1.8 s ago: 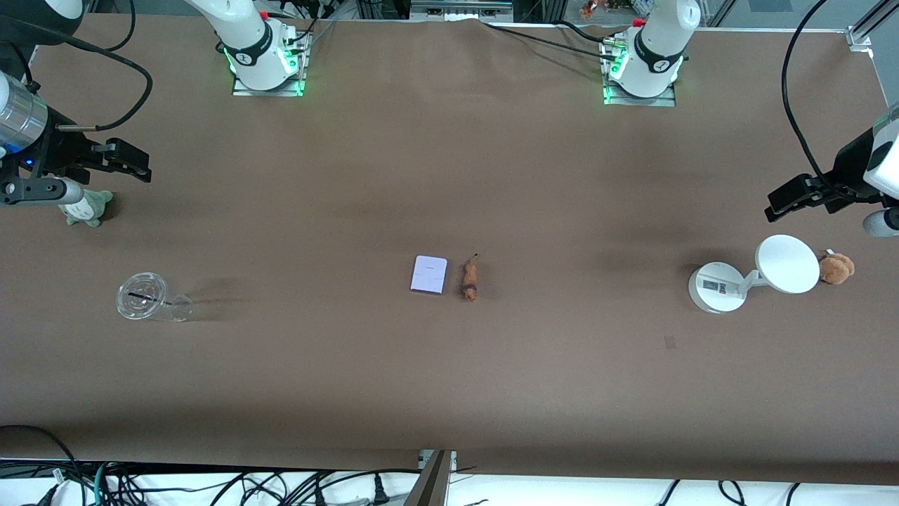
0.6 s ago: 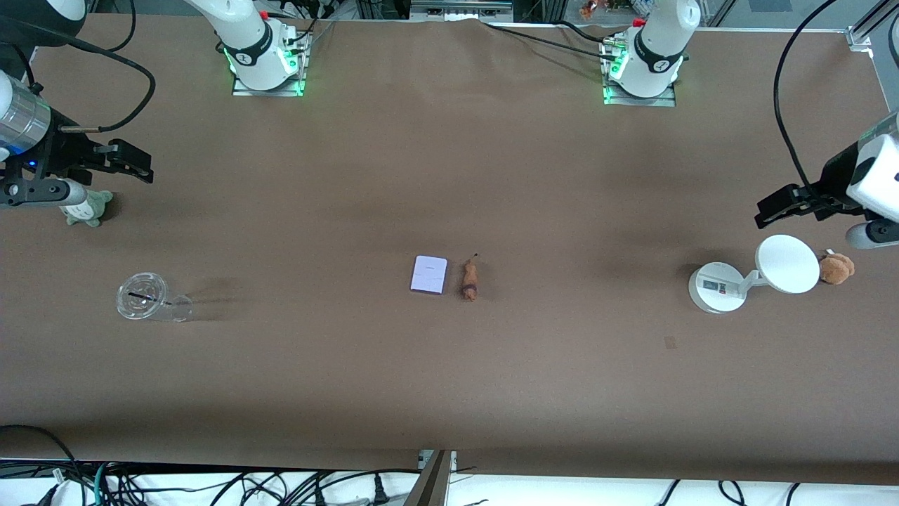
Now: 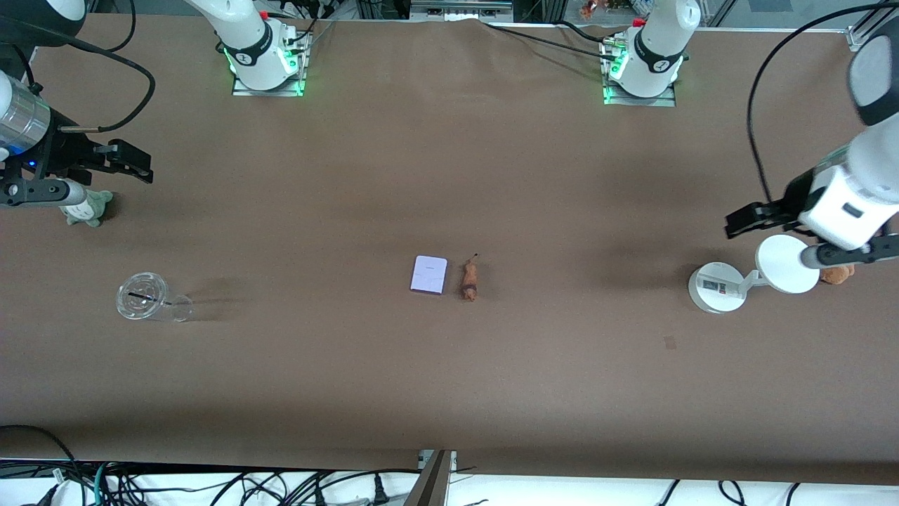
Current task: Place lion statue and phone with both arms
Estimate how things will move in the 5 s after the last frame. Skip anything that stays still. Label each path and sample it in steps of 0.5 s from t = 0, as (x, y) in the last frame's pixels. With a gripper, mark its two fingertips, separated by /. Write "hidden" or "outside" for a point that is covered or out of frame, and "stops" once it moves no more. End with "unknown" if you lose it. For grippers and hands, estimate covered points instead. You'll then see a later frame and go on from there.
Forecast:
robot's left gripper: (727, 233)/(779, 225) (620, 244)/(666, 233) (557, 264)/(599, 250) (489, 276)/(527, 263) (456, 272)/(495, 263) (452, 275)/(490, 268) (448, 274)/(485, 270) (452, 275)/(482, 273) (460, 276)/(473, 276) (464, 281)/(477, 280) (521, 288)/(534, 287)
robot's right gripper: (92, 180)/(148, 178) (92, 180)/(148, 178) (92, 180)/(148, 178) (92, 180)/(148, 179) (92, 180)/(147, 179) (92, 180)/(147, 179) (93, 180)/(149, 179) (95, 181)/(150, 180) (105, 189)/(159, 187) (116, 197)/(168, 195) (186, 246)/(233, 242)

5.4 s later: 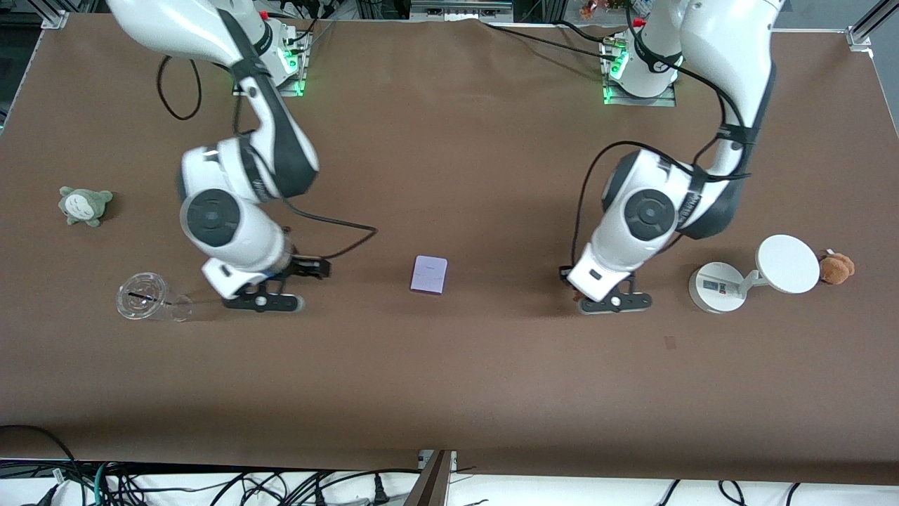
brown lion statue: hidden (621, 298) (635, 300) (652, 301) (669, 303) stops
lavender folded phone: (430, 274) (430, 274) (430, 274) (430, 274) (430, 274) (424, 278) (377, 294) (276, 315) (226, 311) stops
robot's left gripper: (575, 285)/(589, 284) (606, 288)/(620, 286) (617, 289)/(630, 288) (653, 293)/(666, 293) (660, 297)/(672, 297) (661, 299)/(674, 298) (656, 300)/(683, 299) (643, 297)/(681, 295) (647, 253)/(692, 249) (692, 192)/(744, 186) (721, 180)/(774, 173)
robot's right gripper: (276, 272)/(319, 275) (384, 271)/(420, 281) (409, 270)/(444, 278) (411, 270)/(446, 278) (409, 270)/(444, 278) (411, 272)/(443, 279) (371, 297)/(403, 303) (242, 318)/(277, 318) (209, 307)/(241, 309) (214, 306)/(246, 308) (218, 308)/(249, 310)

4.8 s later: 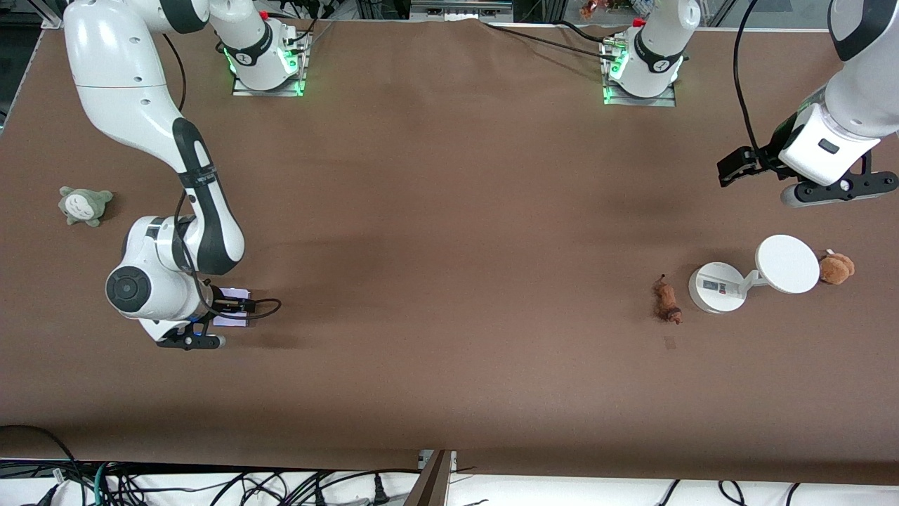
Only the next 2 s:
robot's left gripper: (722, 181)/(776, 174) (713, 183)/(768, 177) (743, 171)/(799, 167) (757, 168)/(815, 164) (763, 165)/(823, 163)
robot's right gripper: (216, 306)/(248, 308) (215, 311)/(250, 313) (188, 312)/(230, 311) (132, 254)/(184, 253) (122, 189)/(176, 186)

